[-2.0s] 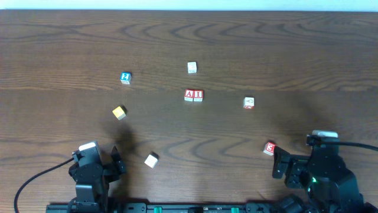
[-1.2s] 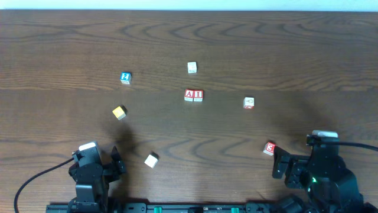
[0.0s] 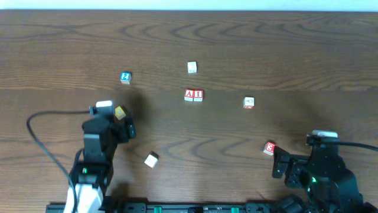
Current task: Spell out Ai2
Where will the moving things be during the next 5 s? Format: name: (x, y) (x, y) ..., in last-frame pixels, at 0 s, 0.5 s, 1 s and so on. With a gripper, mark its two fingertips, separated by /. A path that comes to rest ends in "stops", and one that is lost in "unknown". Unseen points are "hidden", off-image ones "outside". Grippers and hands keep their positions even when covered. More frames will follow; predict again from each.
robot's left gripper: (99, 115)/(128, 113) (106, 78)/(133, 81) (102, 63)/(128, 66) (110, 71)/(134, 73) (111, 65)/(135, 68) (112, 63)/(136, 66) (109, 69)/(134, 72) (111, 76)/(135, 77) (113, 75)/(135, 76) (116, 75)/(134, 76) (118, 75)/(133, 76)

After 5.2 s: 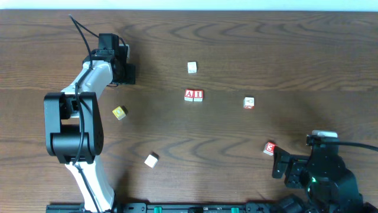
robot's left gripper: (119, 75)/(132, 76) (122, 76)/(129, 76) (122, 76)/(129, 76) (135, 65)/(142, 66) (182, 63)/(189, 65) (199, 72)/(206, 73) (207, 83)/(214, 84) (208, 87)/(215, 89) (207, 91)/(214, 92) stops

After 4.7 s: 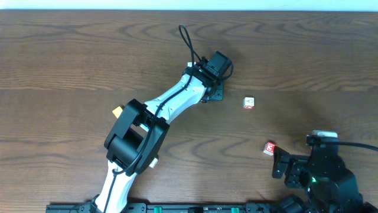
robot's left gripper: (207, 91)/(214, 92) (206, 93)/(213, 94) (207, 91)/(214, 92) (206, 91)/(215, 92) (207, 88)/(217, 89) (208, 82)/(217, 83) (220, 87)/(220, 87) (223, 91)/(223, 91) (221, 91)/(222, 91) (219, 88)/(219, 88) (216, 88)/(217, 88)

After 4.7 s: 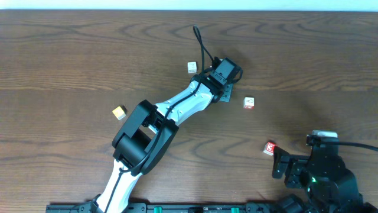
robot's left gripper: (218, 88)/(219, 88) (216, 88)/(216, 88) (214, 89)/(215, 89) (215, 83)/(215, 83) (209, 81)/(210, 82) (209, 83)/(209, 83) (208, 84)/(208, 84) (207, 85)/(208, 85) (202, 70)/(203, 70) (176, 55)/(178, 55) (130, 31)/(162, 31)

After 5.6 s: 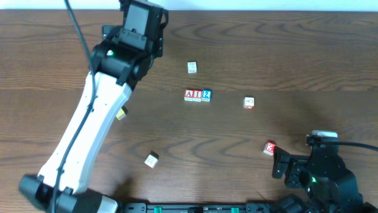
robot's left gripper: (113, 31)/(147, 34) (65, 72)/(107, 73) (54, 137)/(90, 127) (74, 144)/(104, 135) (81, 141)/(110, 133) stops
robot's right gripper: (276, 148)/(312, 150) (276, 148)/(312, 150) (275, 148)/(312, 151) (275, 148)/(312, 151) (276, 148)/(312, 151) (276, 148)/(312, 151) (276, 148)/(312, 151) (274, 135)/(313, 131) (279, 143)/(319, 136) (265, 145)/(298, 138) (256, 152)/(285, 144)

